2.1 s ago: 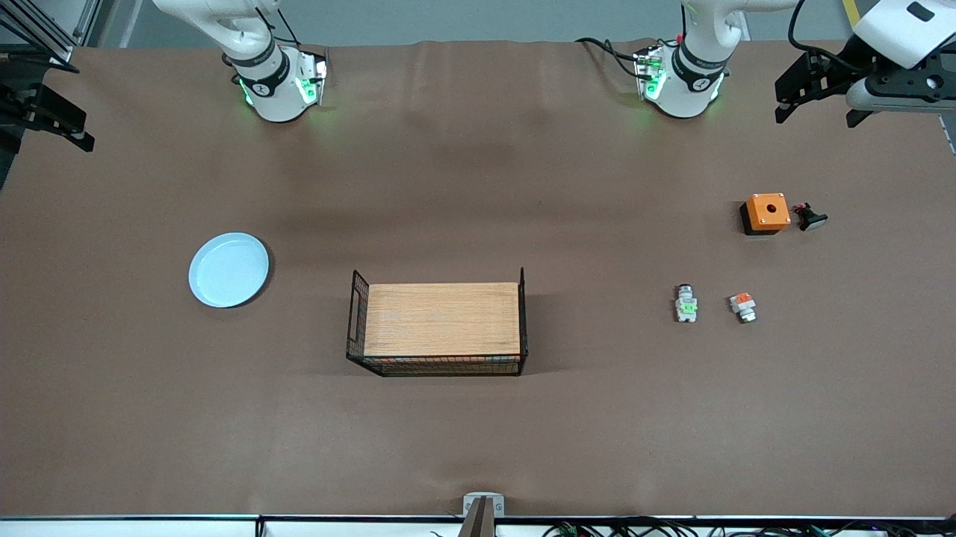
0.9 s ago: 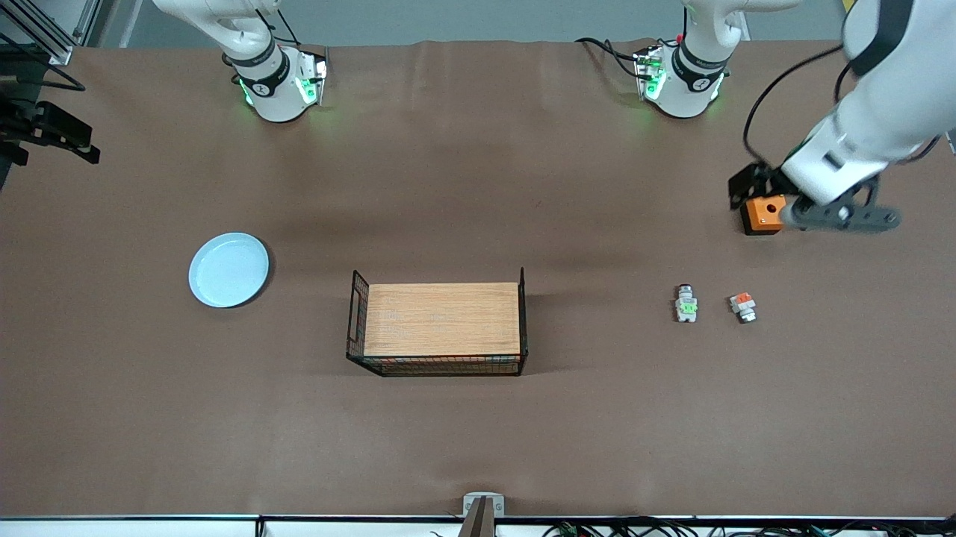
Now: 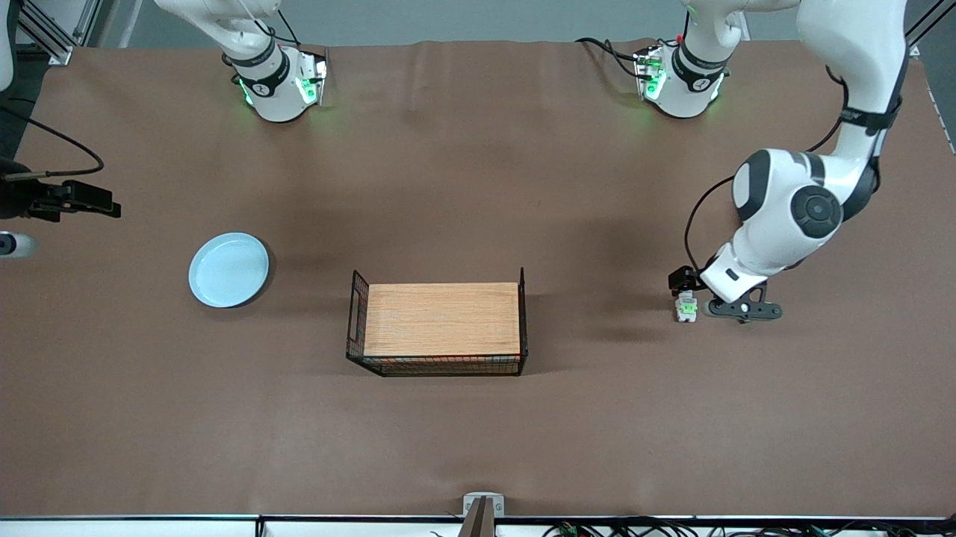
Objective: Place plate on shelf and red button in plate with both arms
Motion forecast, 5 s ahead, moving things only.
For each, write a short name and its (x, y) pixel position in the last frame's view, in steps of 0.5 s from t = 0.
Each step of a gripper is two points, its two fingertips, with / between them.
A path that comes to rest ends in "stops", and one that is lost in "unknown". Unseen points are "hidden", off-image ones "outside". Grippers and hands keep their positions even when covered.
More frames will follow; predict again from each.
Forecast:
red button with green-white body: (686, 304) (686, 304) (686, 304) (686, 304) (689, 305) (695, 301) (695, 290) (660, 266) (599, 238) (556, 229) (528, 221)
robot's left gripper: (676, 292)/(718, 295) (673, 299)/(712, 302) (665, 302)/(702, 304) (671, 304)/(707, 306) (681, 309)/(699, 310) (688, 307)/(706, 306) (689, 303)/(704, 291) (665, 284)/(672, 263) (608, 258)/(610, 235) (565, 248)/(567, 225) (538, 241)/(539, 218)
robot's right gripper: (63, 216)/(118, 212) (68, 241)/(109, 231) (95, 261)/(132, 250) (123, 276)/(158, 266) (157, 286)/(190, 275) (163, 310)/(195, 293) (169, 314)/(200, 295) (175, 310)/(205, 291) (182, 306)/(207, 290) (184, 305)/(204, 292) (186, 301)/(198, 292)

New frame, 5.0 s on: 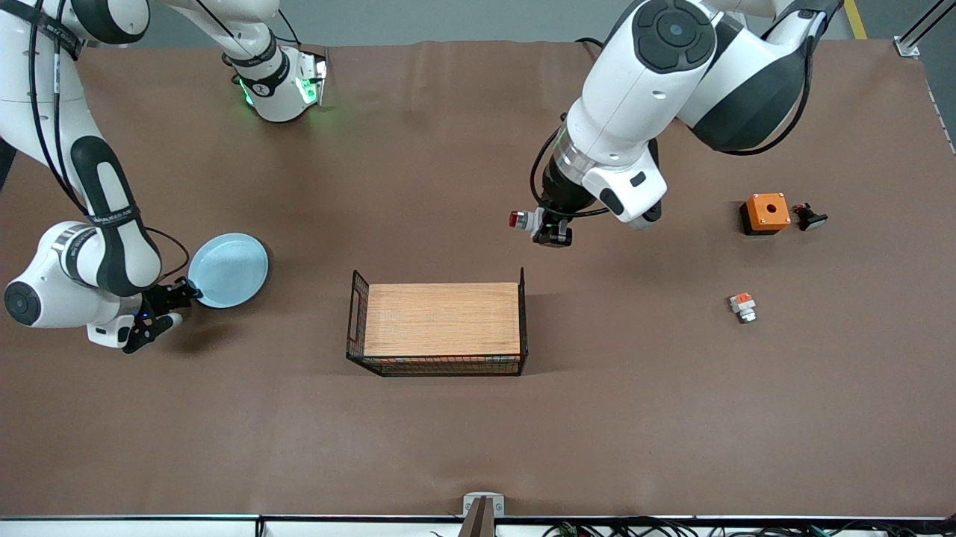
light blue plate: (229, 270) (226, 276) (222, 271) (210, 257) (236, 241) (272, 224) (316, 220) (375, 240) (416, 255) (428, 268) (439, 282)
red button with green-white body: (529, 221) (502, 236) (487, 246) (488, 249) (498, 250) (510, 251) (518, 252) (525, 254) (533, 255) (522, 251) (504, 250)
robot's left gripper: (539, 240)/(540, 218) (511, 253)/(512, 231) (493, 263)/(494, 242) (495, 264)/(495, 243) (509, 266)/(509, 245) (526, 268)/(526, 246) (527, 268)/(527, 247) (530, 269)/(530, 247) (547, 273)/(547, 251) (523, 260)/(525, 238) (510, 264)/(511, 242)
robot's right gripper: (187, 301)/(198, 293) (191, 296)/(193, 294) (189, 289)/(190, 288) (176, 276)/(177, 275) (167, 238)/(168, 237) (207, 219)/(207, 219) (267, 217)/(267, 217) (336, 229)/(337, 229) (377, 240)/(378, 241) (386, 250)/(387, 250) (404, 264)/(405, 264)

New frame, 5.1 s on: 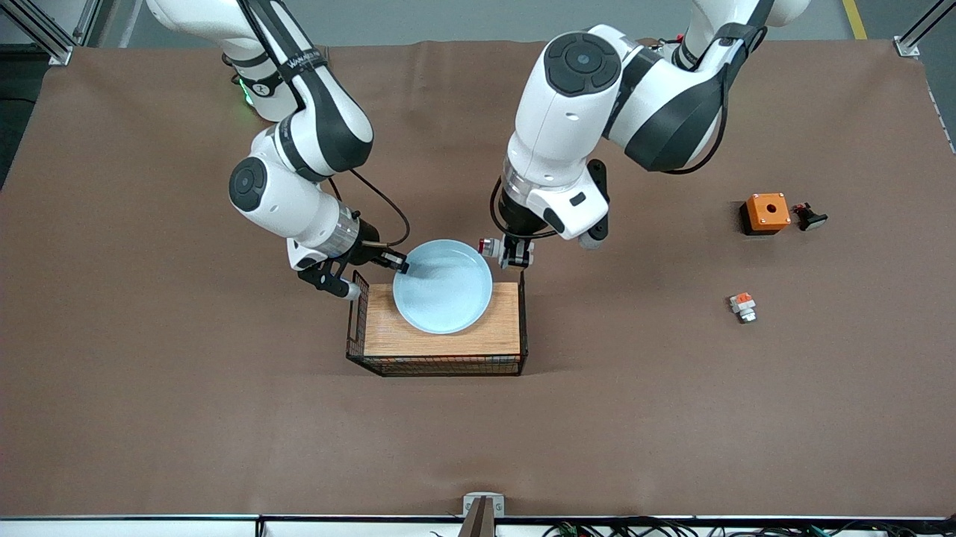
red button with green-white body: (499, 249) (481, 254) (463, 266) (453, 275) (450, 281) stops
robot's left gripper: (507, 266)/(508, 245) (487, 270)/(489, 250) (467, 281)/(470, 262) (454, 290)/(458, 272) (451, 296)/(454, 278) (451, 301)/(454, 279) (475, 291)/(488, 249) (569, 296)/(599, 255) (667, 273)/(715, 246) (738, 234)/(797, 224) (761, 181)/(824, 183)
robot's right gripper: (405, 268)/(405, 268) (404, 279)/(405, 279) (398, 280)/(406, 284) (375, 263)/(406, 277) (331, 226)/(367, 242) (231, 211)/(276, 216) (118, 201)/(170, 199) (61, 182)/(118, 180) (46, 163)/(105, 160) (23, 152)/(87, 150) outside/(63, 148)

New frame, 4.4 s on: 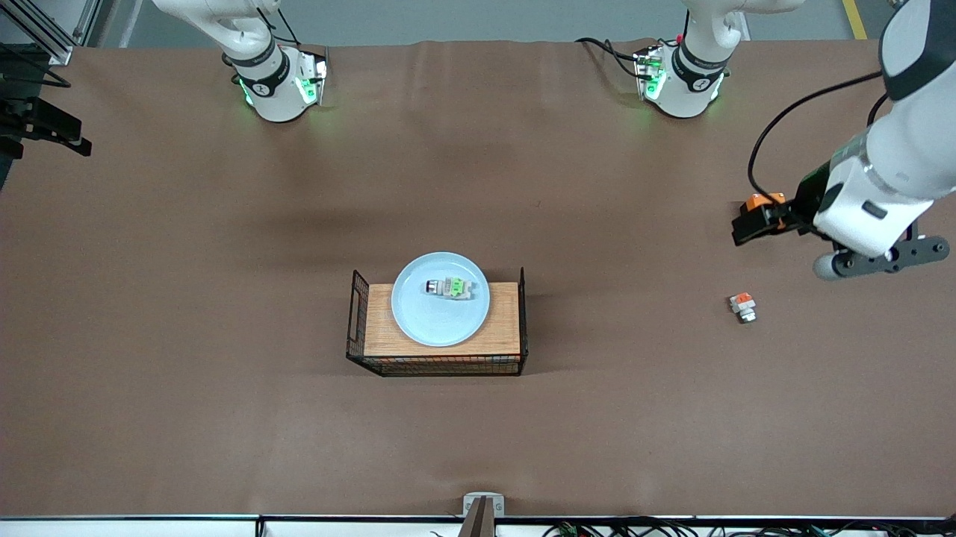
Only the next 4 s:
robot's left gripper: (737, 240)/(794, 230) (759, 186)/(823, 188) (772, 148)/(836, 149) (781, 144)/(845, 144) stops
robot's right gripper: (26, 154)/(89, 151) outside/(65, 148) outside/(48, 145) outside/(51, 148) stops

